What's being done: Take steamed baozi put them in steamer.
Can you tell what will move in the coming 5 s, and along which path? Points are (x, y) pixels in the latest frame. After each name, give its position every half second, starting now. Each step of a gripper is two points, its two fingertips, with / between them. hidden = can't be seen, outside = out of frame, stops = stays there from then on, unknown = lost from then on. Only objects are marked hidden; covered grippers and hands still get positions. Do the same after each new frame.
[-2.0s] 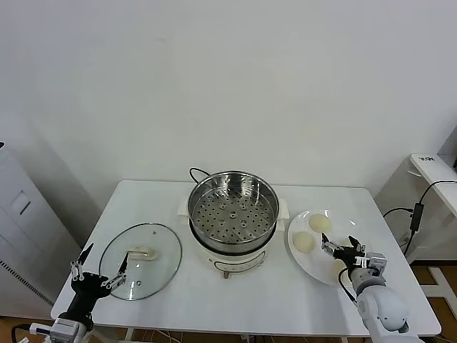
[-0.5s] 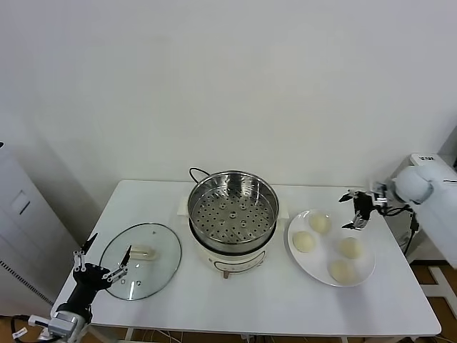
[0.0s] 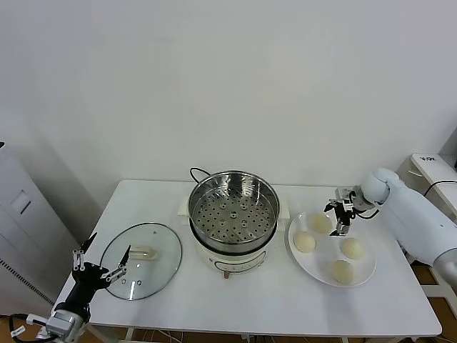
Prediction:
white baozi: (320, 222) (320, 222) (321, 221) (288, 200) (250, 176) (233, 192) (231, 199) stops
robot's left gripper: (98, 233)/(130, 245) (98, 234)/(130, 246) (98, 235)/(130, 247) (94, 234)/(127, 246) (92, 233)/(125, 244) (85, 233)/(118, 244) (83, 234)/(117, 245) (79, 233)/(114, 244) (81, 228)/(115, 239) (81, 230)/(115, 241) (80, 232)/(114, 242)
robot's right gripper: (325, 211)/(328, 233) (323, 212)/(325, 233) (323, 212)/(325, 225) (295, 168)/(300, 181) (238, 171)/(249, 181) (227, 190)/(240, 196) (221, 193)/(240, 199) (228, 163)/(248, 180) (289, 164)/(298, 186) (306, 210)/(314, 233) (303, 226)/(310, 250)

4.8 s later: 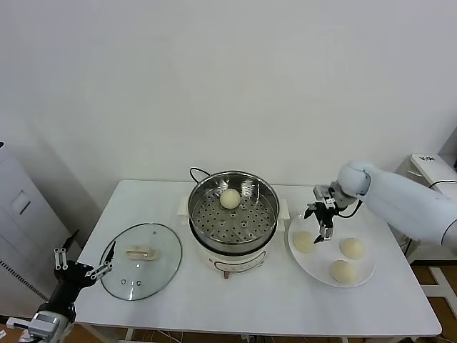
white baozi: (304, 242) (304, 242) (303, 241) (292, 216) (280, 191) (243, 195) (216, 209) (210, 213) stops
robot's right gripper: (305, 222)/(312, 245) (301, 229)/(307, 252) (303, 233)/(307, 248) (303, 212)/(306, 225) (285, 176)/(288, 188) (233, 198)/(234, 210) (213, 209)/(213, 221) (215, 198)/(215, 222) (269, 175)/(272, 199) (327, 209)/(336, 234) (339, 245)/(351, 271)

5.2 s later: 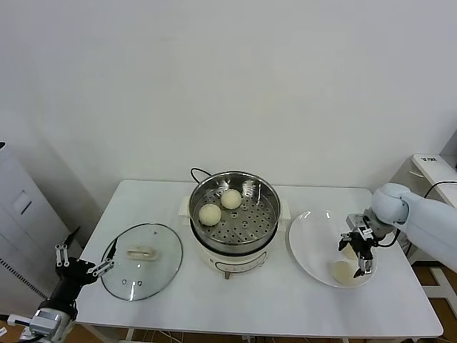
white baozi: (343, 272) (343, 272) (311, 251) (280, 230) (248, 209) (237, 232) (233, 230) stops
robot's right gripper: (340, 252)/(352, 277) (338, 259)/(348, 281) (338, 251)/(344, 264) (294, 178)/(301, 190) (239, 211)/(252, 218) (225, 234)/(240, 236) (222, 209)/(249, 217) (284, 161)/(297, 183) (333, 201)/(341, 224) (350, 229)/(358, 252) (352, 238)/(359, 260)

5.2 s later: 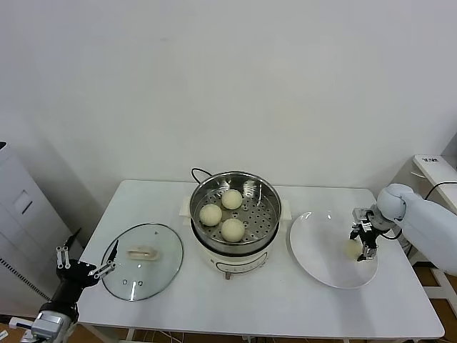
white baozi: (353, 249) (335, 217) (314, 205) (290, 207) (267, 210) (255, 212) stops
robot's left gripper: (82, 229)/(118, 240) (81, 226)/(117, 238) (80, 224)/(116, 235) (80, 225)/(116, 236) (80, 226)/(115, 236) (80, 224)/(115, 235) (81, 218)/(117, 229) (82, 215)/(119, 226) (82, 223)/(117, 235) (86, 243)/(111, 260) (113, 255)/(125, 273)
robot's right gripper: (353, 240)/(358, 259) (340, 220)/(342, 231) (282, 174)/(283, 186) (257, 196)/(259, 209) (259, 206)/(261, 219) (257, 193)/(258, 216) (248, 151)/(239, 173) (310, 140)/(286, 144) (340, 199)/(314, 197) (371, 246)/(341, 241) (384, 267)/(352, 261)

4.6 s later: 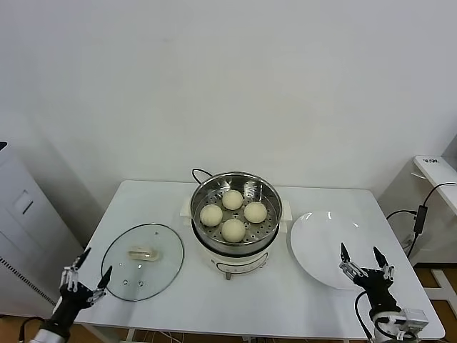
glass lid with cream handle: (141, 261) (141, 261) (141, 261) (143, 259) (143, 252) (137, 246) (126, 227) (146, 203) (196, 205) (231, 206) (236, 206)
robot's left gripper: (91, 248)/(113, 266) (118, 253)/(129, 271) (135, 240)/(142, 257) (140, 230)/(144, 246) (141, 230)/(144, 237) (139, 231)/(139, 232) (122, 212)/(122, 213) (141, 181)/(141, 183) (197, 184)/(198, 185) (233, 183)/(233, 184) (237, 186)/(237, 187)
robot's right gripper: (374, 249)/(343, 244) (387, 269)/(354, 264) (396, 277)/(361, 271) (402, 283)/(367, 276) (401, 282)/(366, 275) (402, 280)/(367, 273) (395, 273)/(361, 267) (398, 274)/(364, 269) (404, 279)/(368, 273) (408, 282)/(372, 276) (410, 283)/(375, 277)

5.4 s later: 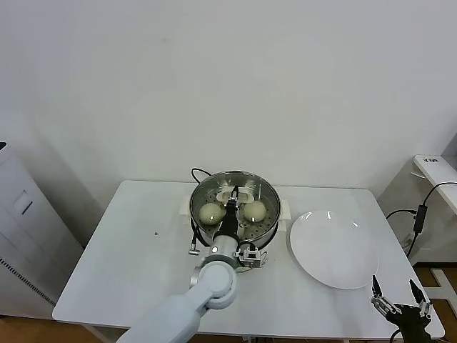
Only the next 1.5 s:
robot's left gripper: (235, 186)/(235, 187) (230, 186)/(234, 199) (179, 177)/(199, 196) (147, 194)/(175, 207)
robot's right gripper: (410, 282)/(375, 276) (403, 277)/(368, 272) (379, 251)/(347, 249) (357, 233)/(328, 231)

